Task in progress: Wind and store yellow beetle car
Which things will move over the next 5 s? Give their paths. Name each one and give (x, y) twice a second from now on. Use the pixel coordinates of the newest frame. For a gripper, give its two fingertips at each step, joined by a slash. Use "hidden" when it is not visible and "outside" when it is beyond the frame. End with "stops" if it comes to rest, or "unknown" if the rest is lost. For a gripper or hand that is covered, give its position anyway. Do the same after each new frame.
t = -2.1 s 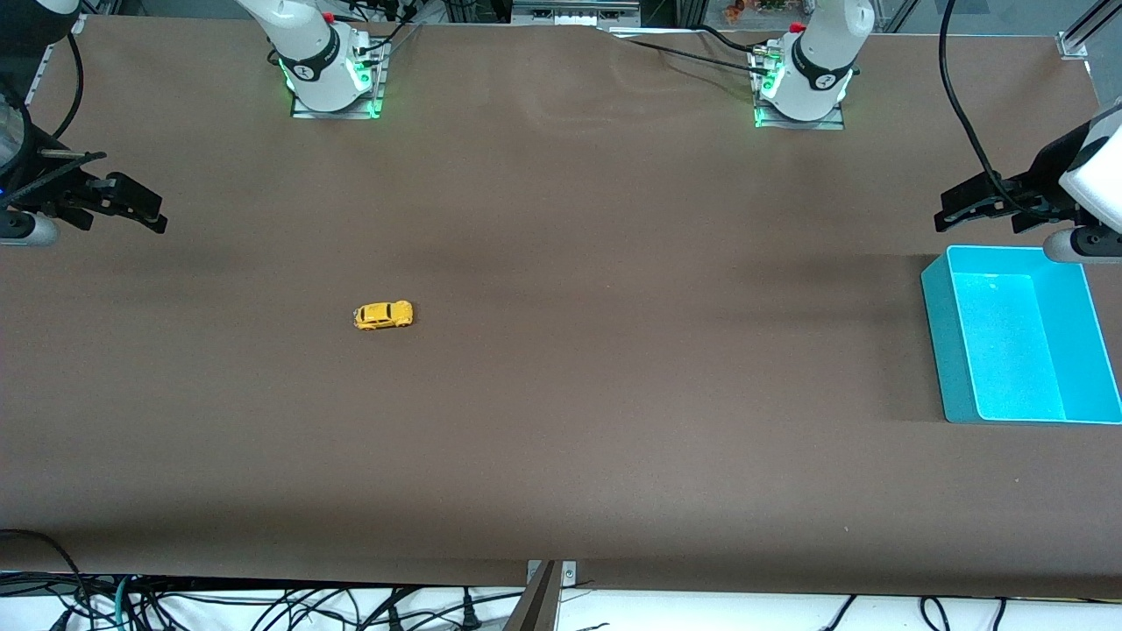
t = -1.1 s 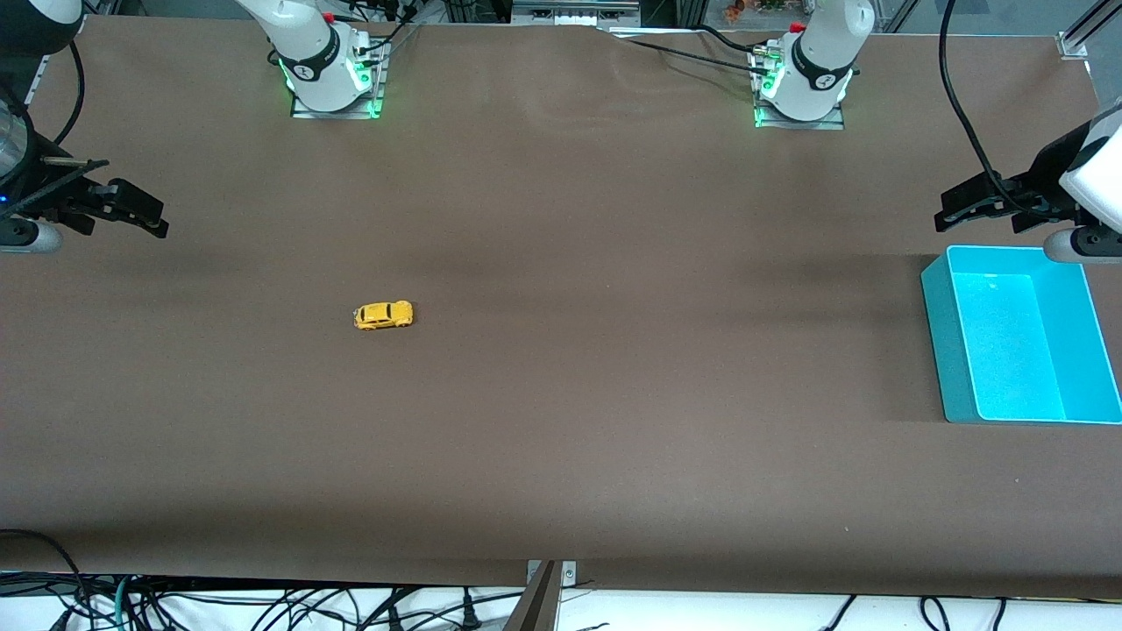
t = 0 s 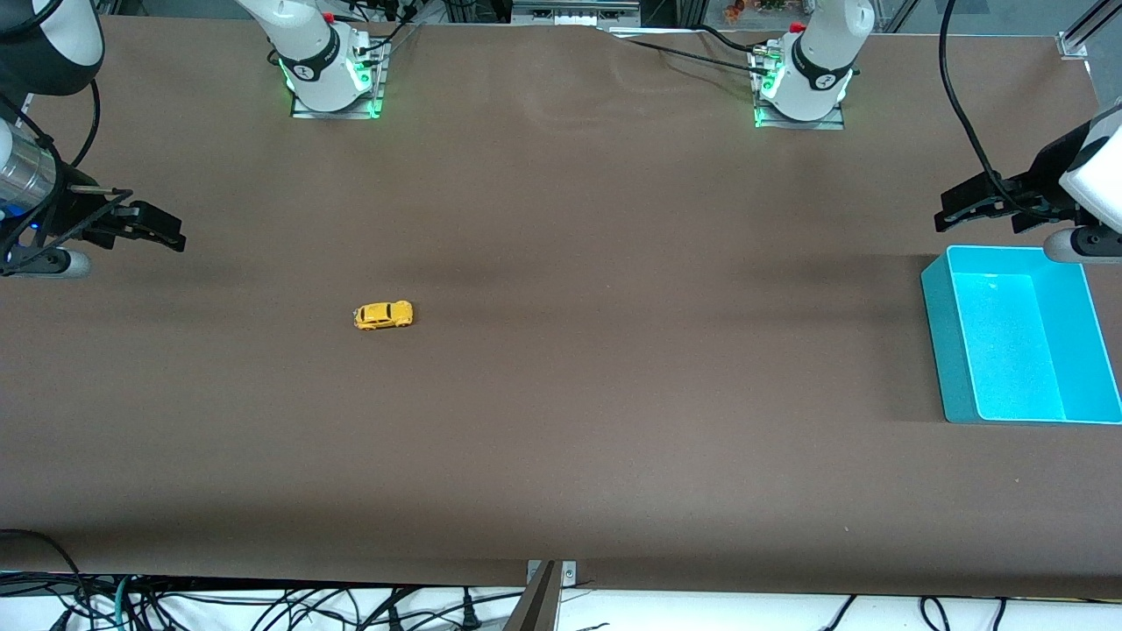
robot's left gripper: (941, 223)/(1011, 224) (941, 223)/(1011, 224) (941, 223)/(1011, 224) (941, 223)/(1011, 224) (942, 223)/(1012, 224) (942, 223)/(1012, 224) (939, 232)/(1008, 233) (928, 264)/(994, 265) (912, 275)/(977, 277) (898, 287)/(960, 288) (878, 288)/(938, 291)
robot's right gripper: (116, 243)/(180, 245) (116, 243)/(180, 245) (118, 239)/(181, 243) (178, 244)/(230, 267) (263, 301)/(302, 333) (331, 312)/(348, 353) (382, 294)/(389, 334) (386, 293)/(390, 331) (384, 296)/(388, 330) (383, 310)/(384, 330) (385, 310)/(384, 330)

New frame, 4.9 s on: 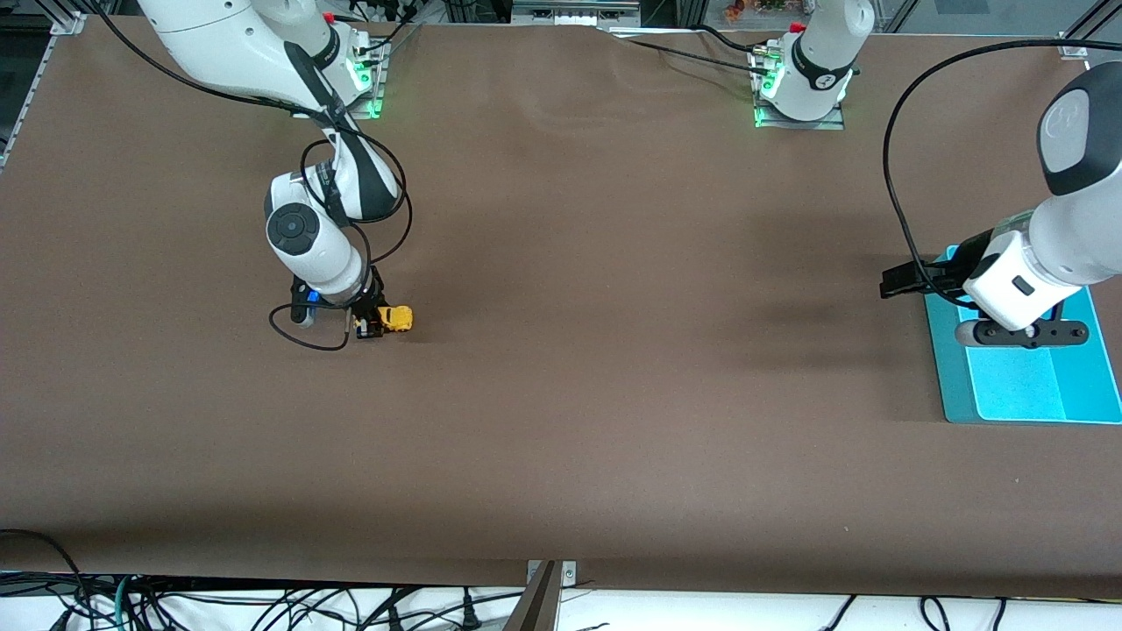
yellow beetle toy car: (384, 319) (376, 320) (368, 321) (341, 322) (319, 321) (305, 321) (292, 322) (279, 322) (297, 322) (331, 321) (553, 319)
robot's left gripper: (885, 289)/(945, 290) (872, 286)/(931, 297) (864, 277)/(917, 303) (858, 271)/(907, 304) (853, 267)/(896, 306) (852, 269)/(892, 311) (850, 271)/(886, 315) (846, 273)/(879, 318) stops
robot's right gripper: (384, 309)/(384, 329) (385, 310)/(384, 330) (371, 311)/(370, 331) (338, 312)/(337, 333) (321, 311)/(320, 332) (297, 312)/(296, 333) (289, 312)/(288, 333) (280, 313)/(279, 334) (275, 308)/(275, 336) (262, 301)/(264, 346) (248, 315)/(253, 363)

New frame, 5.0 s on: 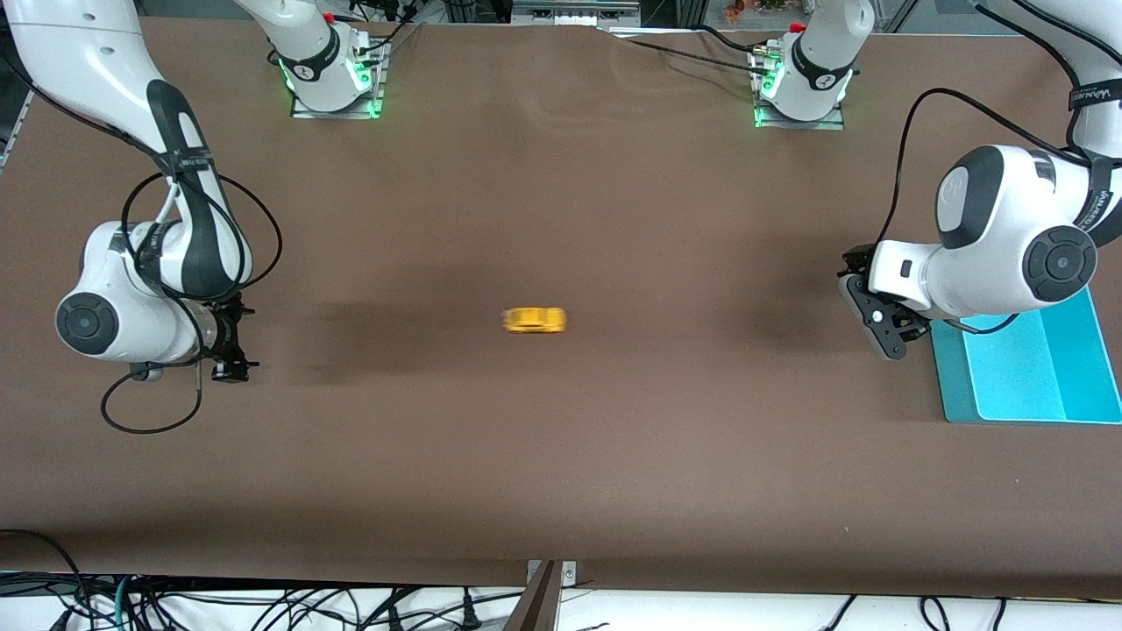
yellow beetle toy car: (535, 319) (805, 319) hidden (892, 317) (892, 317) (892, 317) (892, 317) (891, 314) (896, 313) (927, 308) (980, 300)
robot's left gripper: (845, 274)/(872, 321) (867, 277)/(891, 326) (870, 279)/(883, 327) (867, 279)/(871, 325) (888, 279)/(893, 324) (891, 285)/(896, 328) (889, 290)/(894, 332) (887, 303)/(890, 325) (890, 304)/(892, 324) (913, 299)/(914, 322) (981, 290)/(982, 315)
robot's right gripper: (250, 314)/(254, 362) (201, 326)/(215, 376) (156, 316)/(189, 358) (121, 326)/(179, 341) (107, 315)/(169, 323) (130, 260)/(192, 265) (139, 249)/(200, 253) (118, 251)/(181, 256) (123, 228)/(184, 232) (102, 237)/(163, 241) (91, 236)/(157, 240)

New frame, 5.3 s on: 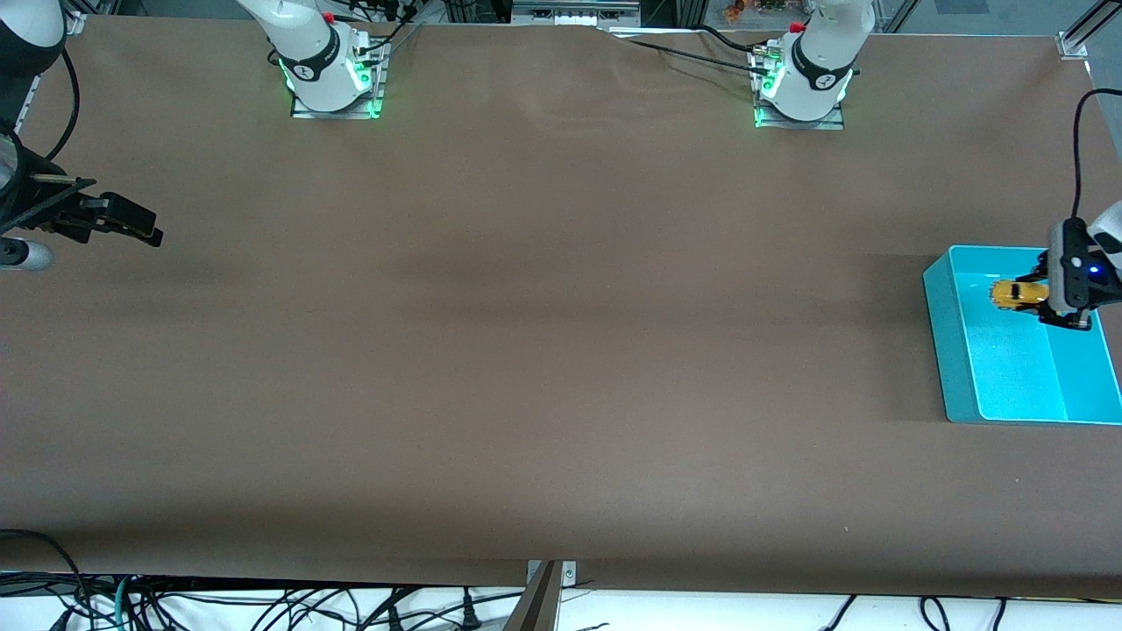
yellow beetle toy car: (1020, 294) (1010, 321) (1003, 326) (996, 329) stops
robot's left gripper: (1023, 284)/(1023, 309) (1010, 312)/(1011, 335) (1000, 316)/(1001, 338) (988, 320)/(989, 342) (987, 319)/(989, 346) (1004, 294)/(1009, 342) (987, 259)/(1008, 308) (916, 249)/(959, 292) (892, 221)/(954, 237) (922, 224)/(987, 228) (933, 208)/(1002, 212)

